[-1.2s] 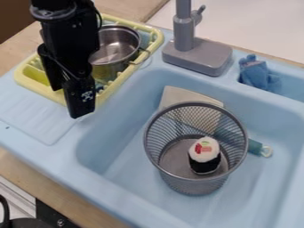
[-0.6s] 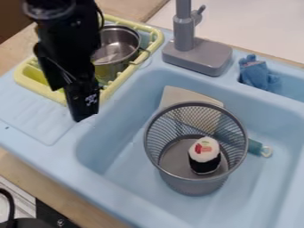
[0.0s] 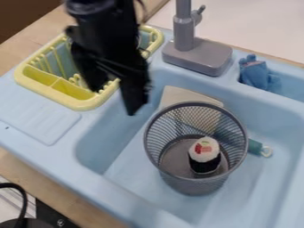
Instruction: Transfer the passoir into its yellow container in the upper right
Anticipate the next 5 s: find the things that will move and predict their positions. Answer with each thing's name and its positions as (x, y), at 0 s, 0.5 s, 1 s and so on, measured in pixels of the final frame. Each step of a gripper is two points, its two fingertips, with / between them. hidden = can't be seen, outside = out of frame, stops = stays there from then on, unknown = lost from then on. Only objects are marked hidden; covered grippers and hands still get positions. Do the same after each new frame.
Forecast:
metal mesh strainer: (196, 148) (196, 148) (196, 150) (198, 156) (199, 161) (177, 137) (121, 83) (78, 43) (77, 28) (81, 15) (92, 16)
toy sushi roll: (204, 156) (204, 156) (205, 159) (207, 166) (209, 173) (191, 166) (142, 110) (96, 60) (89, 45) (95, 28) (106, 30)
black robot gripper: (96, 90)/(134, 113) (140, 106)/(178, 130) (145, 120)/(177, 143) (151, 131)/(171, 145) (158, 141)/(164, 146) (137, 116)/(143, 120) (80, 67)/(87, 71) (38, 35)/(45, 38) (40, 28)/(47, 31) (47, 17)/(55, 21) (59, 20)/(66, 23)

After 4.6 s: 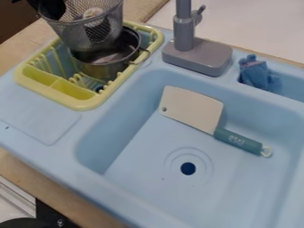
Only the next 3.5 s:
metal mesh strainer: (82, 12) (95, 17) (100, 19) (101, 25) (102, 31) (103, 37) stops
toy sushi roll: (96, 25) (109, 32) (112, 35) (113, 40) (114, 44) (115, 49) stops
black robot gripper: (49, 15)/(56, 19) (62, 21)/(69, 25) (66, 22)/(73, 26) (61, 25)/(76, 26) (56, 28)/(79, 26) (51, 31)/(82, 27) (48, 35)/(82, 36) (47, 38)/(83, 46)

